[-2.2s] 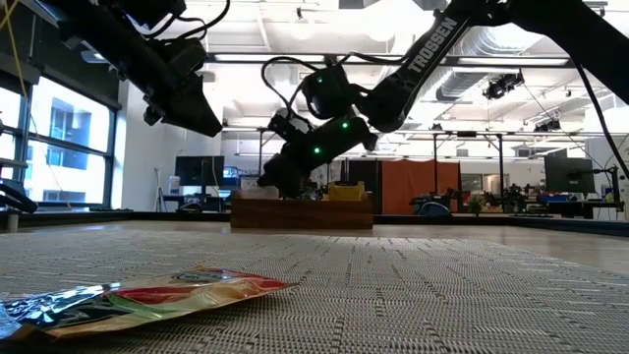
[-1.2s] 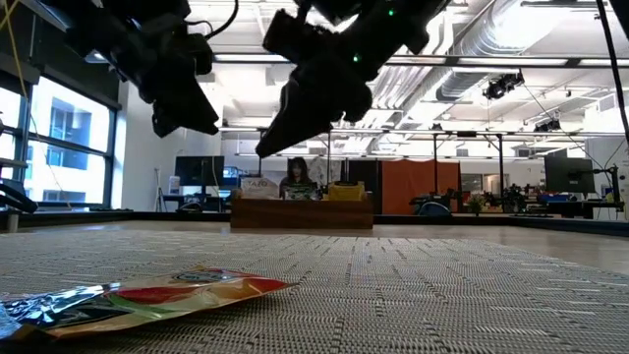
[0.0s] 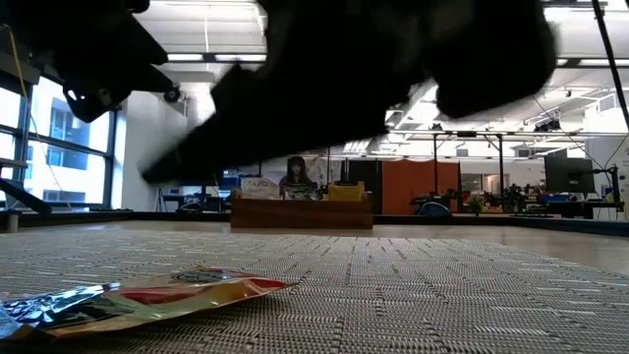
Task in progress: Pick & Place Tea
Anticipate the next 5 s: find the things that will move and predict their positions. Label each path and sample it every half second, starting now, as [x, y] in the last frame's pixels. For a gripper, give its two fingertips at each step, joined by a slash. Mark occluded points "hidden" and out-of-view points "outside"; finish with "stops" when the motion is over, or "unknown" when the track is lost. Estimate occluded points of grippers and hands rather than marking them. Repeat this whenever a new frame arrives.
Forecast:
red and gold foil tea packet: [138, 301] [145, 265] [145, 264] [204, 241] [232, 256] [260, 270] [266, 267] [271, 263] stops
gray woven placemat: [300, 293] [293, 291] [293, 291] [221, 248] [256, 265] [290, 283] [290, 283] [290, 283] [290, 283] [293, 289] [295, 292]
robot's left gripper: [172, 85]/[168, 61] [173, 75]/[168, 48] [98, 242]/[105, 234] [85, 270]/[93, 261] [77, 276]/[79, 272] [81, 275]/[84, 271] [79, 276]/[77, 274] [65, 282]/[58, 283] [80, 266]/[69, 268] [124, 200]/[113, 194] [125, 203]/[116, 198]
robot's right gripper: [139, 148]/[132, 158] [202, 280]/[198, 262] [210, 289]/[206, 271] [238, 274]/[239, 261] [270, 245]/[264, 232] [259, 265]/[243, 251] [281, 258]/[277, 244] [309, 286]/[302, 276] [273, 223]/[267, 211] [303, 205]/[285, 195] [310, 264]/[280, 243]

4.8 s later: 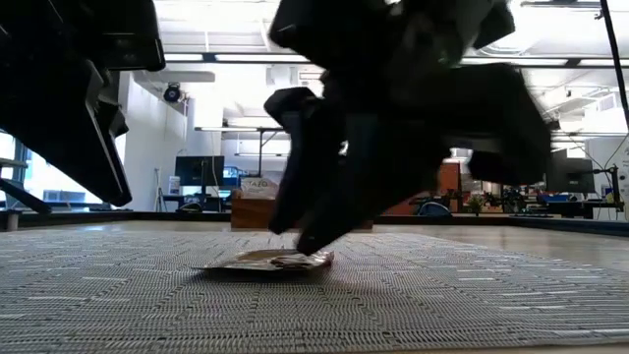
red and gold foil tea packet: [267, 262] [287, 260] [290, 245] [293, 126] [329, 136] [346, 164] [342, 196] [341, 223] [343, 229] stops
robot's left gripper: [124, 203]/[115, 198] [125, 202]/[116, 197] [125, 202]/[117, 197] [134, 193]/[128, 183] [137, 190]/[131, 181] [141, 186]/[136, 175] [144, 182]/[139, 170] stops
robot's right gripper: [305, 252]/[278, 234] [328, 272]/[304, 255] [322, 263]/[321, 262] [299, 153]/[299, 153] [363, 118]/[364, 118] [349, 163]/[350, 163] [337, 179]/[338, 179] [337, 187]/[337, 188] [327, 193]/[334, 197] [349, 201]/[365, 203] [353, 207]/[370, 208]

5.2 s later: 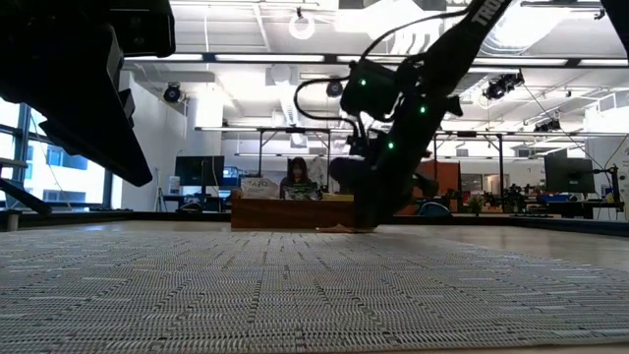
red and gold foil tea packet: [343, 229] [339, 228] [341, 224] [343, 150] [335, 166] [342, 183] [341, 190] [341, 195] [342, 197] stops
robot's left gripper: [144, 182]/[139, 169] [144, 182]/[139, 169] [143, 182]/[138, 170] [144, 182]/[138, 170] [143, 183]/[138, 171] [143, 184]/[138, 171] [142, 184]/[137, 171] [142, 184]/[137, 171] [163, 127]/[160, 109] outside outside
robot's right gripper: [356, 225]/[372, 225] [356, 245]/[370, 244] [360, 223]/[361, 223] [346, 138]/[346, 138] [342, 154]/[342, 154] [342, 171]/[342, 171] [339, 180]/[339, 177] [350, 173]/[352, 162] [330, 104]/[332, 97] outside outside

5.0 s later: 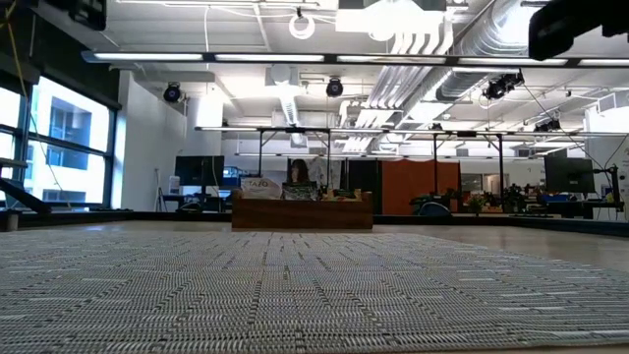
robot's left gripper: outside outside [136, 60]/[120, 53] [146, 76]/[134, 68] stops
robot's right gripper: outside outside/[546, 1] [541, 35]/[536, 37] [538, 63]/[534, 65] [491, 71]/[490, 75] [497, 101]/[499, 103] [492, 78]/[490, 82] [510, 77]/[505, 80] stops

